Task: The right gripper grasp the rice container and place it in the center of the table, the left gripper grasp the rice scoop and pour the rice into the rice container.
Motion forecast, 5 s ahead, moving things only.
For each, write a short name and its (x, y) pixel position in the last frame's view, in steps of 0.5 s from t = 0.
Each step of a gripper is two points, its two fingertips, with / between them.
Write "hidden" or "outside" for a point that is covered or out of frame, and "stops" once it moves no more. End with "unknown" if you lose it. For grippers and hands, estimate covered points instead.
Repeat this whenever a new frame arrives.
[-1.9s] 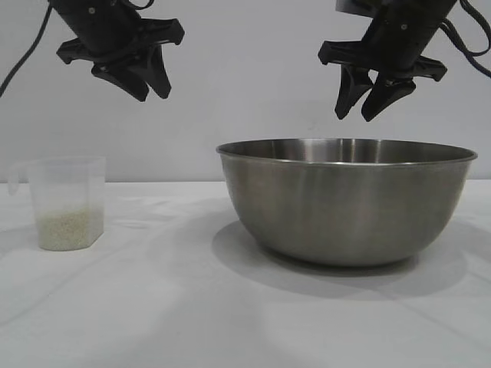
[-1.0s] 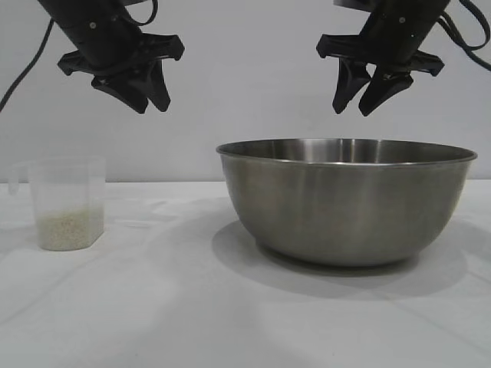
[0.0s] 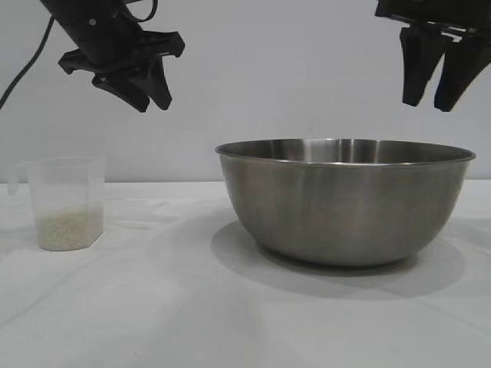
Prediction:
stainless steel bowl: (346, 199) (346, 199) (342, 199) (311, 204) (291, 207) stops
right gripper: (410, 104)/(443, 110) (430, 135)/(466, 140) (439, 168)/(456, 169) (406, 179)/(415, 179) (378, 181)/(386, 181) (388, 150)/(404, 149) (409, 108)/(434, 106) outside outside outside outside

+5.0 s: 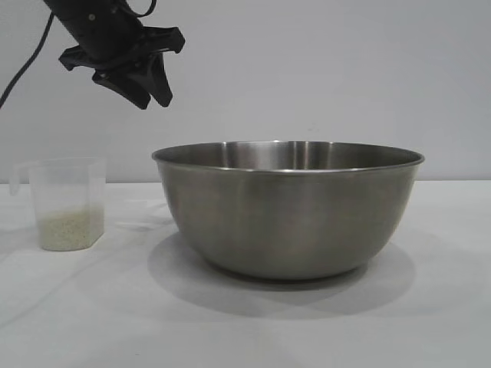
left gripper: (143, 107)/(166, 105) (144, 106)/(166, 104) (144, 97)/(166, 95) (118, 82)/(141, 82) (91, 67)/(116, 69) outside outside outside outside outside outside

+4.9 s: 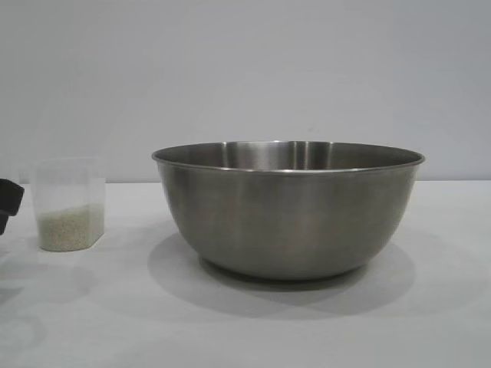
clear plastic measuring cup: (65, 202) (65, 202) (68, 202) (71, 202) (81, 192) (111, 151) (141, 109) (171, 71) (202, 63) (220, 75) (238, 90)
left gripper: outside (17, 181)/(3, 178) (21, 179)/(10, 176) (25, 176)/(16, 175) (38, 163)/(32, 162) (82, 115)/(76, 113) (125, 67)/(120, 64) (171, 23)/(166, 20) (226, 15)/(224, 6) (253, 32)/(254, 21) (277, 52)/(281, 40)

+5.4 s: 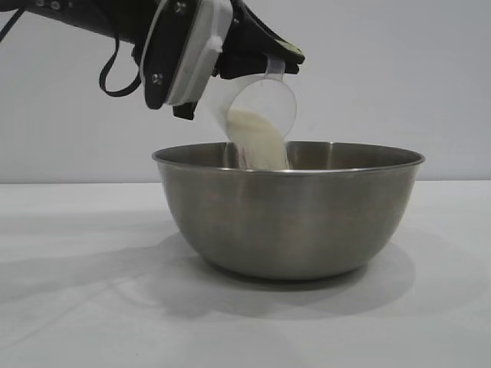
clear plastic measuring cup: (254, 103) (255, 105) (260, 101) (243, 93) (193, 83) (139, 121) (89, 179) (84, 199) stops
left gripper: (298, 70)/(304, 58) (300, 74)/(307, 63) (304, 68)/(310, 57) (270, 56)/(273, 47) (189, 45)/(185, 39) (123, 84)/(117, 80) (67, 144)/(62, 141) (45, 170)/(37, 168) (27, 178)/(6, 174) outside outside

